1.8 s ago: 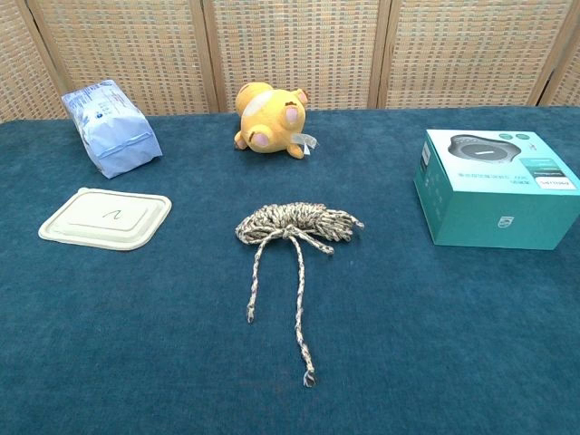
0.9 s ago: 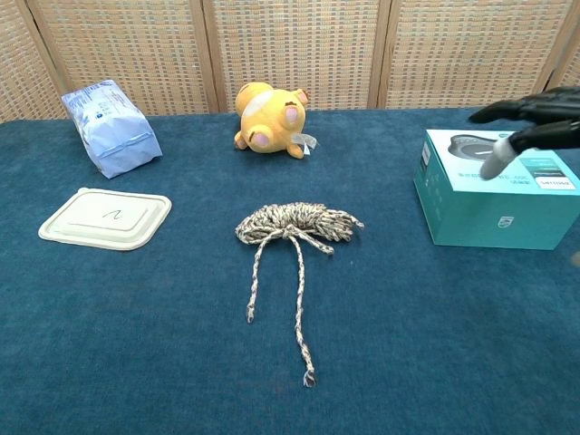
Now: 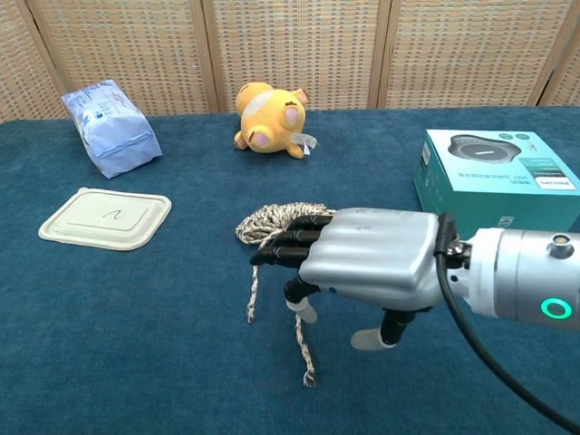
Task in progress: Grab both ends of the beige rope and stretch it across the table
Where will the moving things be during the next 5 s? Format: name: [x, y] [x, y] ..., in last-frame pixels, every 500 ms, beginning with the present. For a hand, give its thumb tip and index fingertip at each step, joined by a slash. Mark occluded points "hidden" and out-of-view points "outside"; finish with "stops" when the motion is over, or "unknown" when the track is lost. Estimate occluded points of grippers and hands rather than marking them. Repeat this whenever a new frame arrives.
right robot hand: [354, 342]/[311, 319] [333, 369]/[296, 351] [324, 382]/[293, 365] [320, 375]/[300, 363] [316, 366]/[306, 358] [341, 329]/[333, 322] [423, 259]/[416, 253] [449, 254]/[442, 247] [441, 250]/[434, 244] [435, 249]/[428, 242] [434, 248]/[428, 242]
left robot hand: outside outside outside outside outside outside outside [35, 256]/[105, 160] [174, 267]/[226, 224] [225, 293]/[264, 268] [239, 302]/[267, 286]

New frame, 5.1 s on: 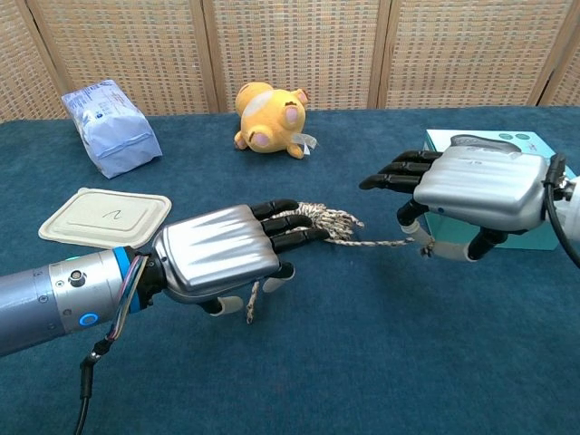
beige braided rope bundle: [302, 228] [302, 228] [302, 228] [302, 228] [302, 228] [302, 228] [301, 228] [300, 226] [296, 223] [286, 226] [287, 232]
right robot hand: [434, 248]/[428, 242] [436, 252]/[429, 245] [435, 253]/[429, 247] [435, 255]/[429, 249] [435, 256]/[429, 250] [434, 257]/[427, 251] [434, 259]/[427, 252] [442, 243]/[435, 237] [490, 209]/[483, 203] [516, 196]/[508, 190] [546, 194]/[467, 105]
left robot hand: [240, 304]/[266, 288] [253, 307]/[272, 296] [250, 308]/[265, 299] [253, 308]/[265, 301] [250, 309]/[262, 302] [244, 310]/[254, 303] [235, 305]/[244, 299] [182, 276]/[191, 268] [85, 241]/[93, 232] [46, 230]/[53, 219] [30, 226]/[78, 122]

